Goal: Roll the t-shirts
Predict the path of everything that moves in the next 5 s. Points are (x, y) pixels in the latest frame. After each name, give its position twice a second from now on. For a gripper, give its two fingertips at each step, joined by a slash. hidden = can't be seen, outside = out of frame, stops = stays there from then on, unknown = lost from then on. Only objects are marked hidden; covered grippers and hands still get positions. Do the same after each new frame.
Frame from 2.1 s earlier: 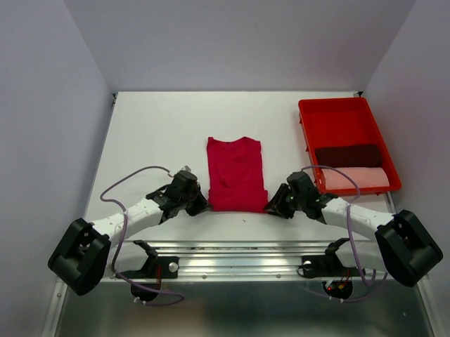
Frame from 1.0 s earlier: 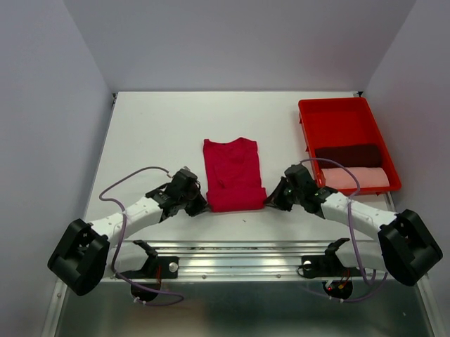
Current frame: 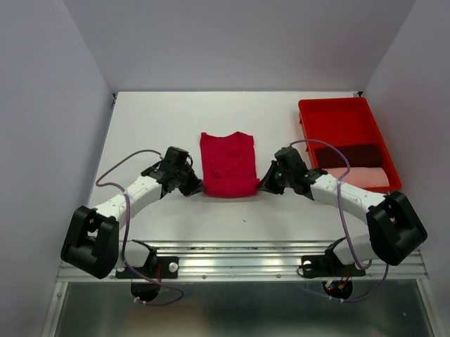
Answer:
crimson t-shirt: (229, 166) (227, 167) (226, 167) (227, 167) (225, 170) (222, 175) stops
robot's left gripper: (205, 188)/(205, 188) (197, 192)/(200, 189) (199, 181)/(199, 181) (217, 189)/(217, 189) (210, 174)/(210, 174) (191, 175)/(191, 175) (178, 190)/(182, 186) (167, 192)/(176, 185) (164, 193)/(177, 180) (171, 204)/(183, 190) (176, 205)/(188, 190)
robot's right gripper: (257, 187)/(257, 187) (251, 194)/(260, 197) (242, 177)/(242, 177) (233, 189)/(233, 189) (245, 179)/(245, 179) (243, 192)/(243, 192) (230, 198)/(234, 197) (215, 217)/(227, 204) (218, 219)/(226, 207) (218, 215)/(220, 213) (215, 213)/(217, 211)

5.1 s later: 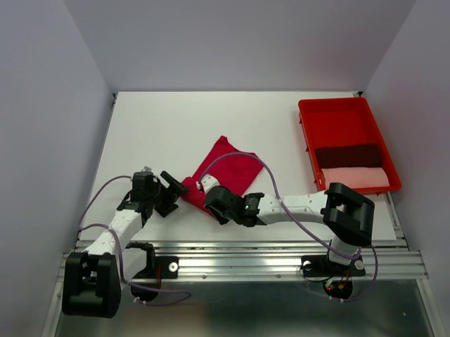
robot's left gripper: (177, 204)/(189, 189) (182, 197)/(191, 185) (184, 189)/(184, 189) (182, 190)/(182, 190) (181, 191)/(181, 190) (177, 193)/(185, 182) (169, 179)/(182, 164) (170, 177)/(182, 163) (182, 176)/(185, 172) (191, 172)/(191, 172) (193, 170)/(193, 170)
robot's right gripper: (215, 213)/(216, 211) (214, 214)/(215, 213) (211, 218)/(225, 204) (202, 222)/(214, 205) (205, 218)/(213, 206) (207, 210)/(208, 209) (203, 205)/(205, 204) (206, 206)/(208, 206) (210, 202)/(211, 202) stops

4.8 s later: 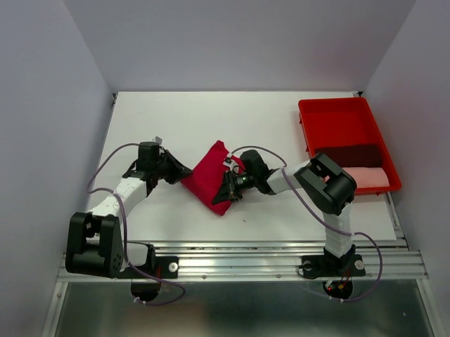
robot's left gripper: (192, 171)/(192, 171) (194, 172)/(194, 172) (196, 179)/(196, 179) (197, 176)/(197, 176) (199, 175)/(199, 175) (200, 171)/(200, 171) (197, 168)/(197, 168) (195, 175)/(195, 175) (187, 159)/(187, 159) (176, 163)/(176, 163) (170, 169)/(178, 164)
robot's right gripper: (212, 204)/(213, 205) (213, 204)/(214, 204) (212, 201)/(218, 205) (225, 192)/(238, 193) (223, 189)/(223, 189) (231, 194)/(231, 194) (223, 191)/(223, 191) (222, 196)/(222, 196) (208, 184)/(208, 184) (210, 185)/(211, 185) (210, 204)/(222, 194)

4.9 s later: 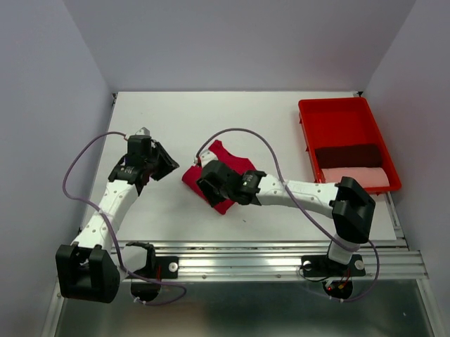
crimson t-shirt: (219, 177) (219, 176) (219, 175) (216, 177) (214, 180) (212, 180) (210, 180) (210, 180) (210, 180) (207, 180) (205, 179)
robot's left gripper: (171, 169)/(178, 165) (170, 170)/(177, 165) (172, 177)/(179, 172) (176, 198)/(191, 185) (180, 196)/(193, 182) (187, 187)/(189, 185) (185, 179)/(186, 179) (185, 182)/(185, 182) (184, 183)/(185, 182) (178, 182)/(191, 170) (167, 171)/(181, 159)
robot's right gripper: (208, 195)/(220, 186) (215, 210)/(225, 198) (218, 205)/(220, 204) (213, 208)/(213, 208) (211, 209)/(211, 209) (211, 211)/(212, 210) (208, 209)/(220, 195) (203, 214)/(215, 197) (208, 207)/(211, 203) (205, 207)/(206, 206) (204, 204)/(205, 203)

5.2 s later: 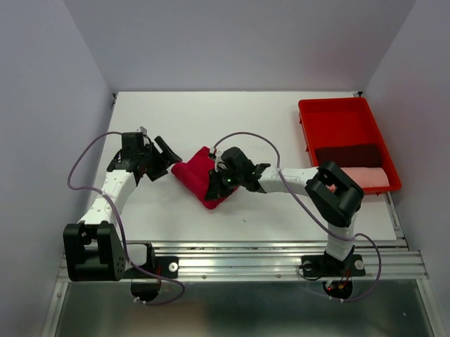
crimson t-shirt: (205, 178) (206, 180) (207, 181) (209, 181) (210, 181) (212, 181) stops
robot's left gripper: (168, 171)/(181, 159) (175, 168)/(180, 164) (185, 166)/(185, 166) (190, 168)/(190, 168) (191, 171)/(191, 171) (193, 172)/(193, 172) (196, 172)/(196, 172) (199, 170)/(199, 170) (200, 165)/(200, 165) (198, 164)/(198, 164) (199, 168)/(199, 168)
robot's right gripper: (204, 201)/(205, 200) (208, 202)/(209, 202) (210, 201)/(210, 202) (213, 200)/(214, 200) (214, 200)/(214, 201) (215, 192)/(225, 196) (232, 185)/(236, 185) (218, 185)/(218, 185) (225, 194)/(225, 194) (223, 187)/(223, 187) (226, 194)/(226, 194)

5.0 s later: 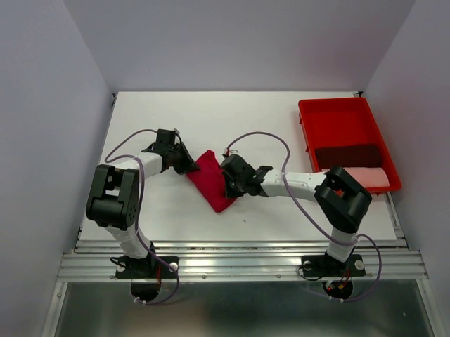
crimson t-shirt: (214, 181) (212, 181) (212, 181) (212, 182) (212, 184) (209, 187) (208, 190) (206, 190) (203, 189) stops
robot's left gripper: (199, 168)/(199, 168) (184, 138)/(184, 138) (164, 154)/(164, 154) (164, 161)/(168, 158) (164, 176)/(178, 163) (177, 189)/(190, 176) (187, 186)/(196, 178) (188, 179)/(189, 179) (187, 182)/(188, 180) (186, 181)/(188, 179) (179, 173)/(190, 164)
robot's right gripper: (226, 194)/(226, 194) (217, 187)/(218, 187) (207, 206)/(218, 197) (215, 203)/(219, 199) (214, 206)/(216, 204) (208, 211)/(210, 209) (208, 213)/(210, 212) (205, 211)/(220, 199) (199, 216)/(213, 200) (208, 210)/(211, 207) (209, 204)/(212, 202)

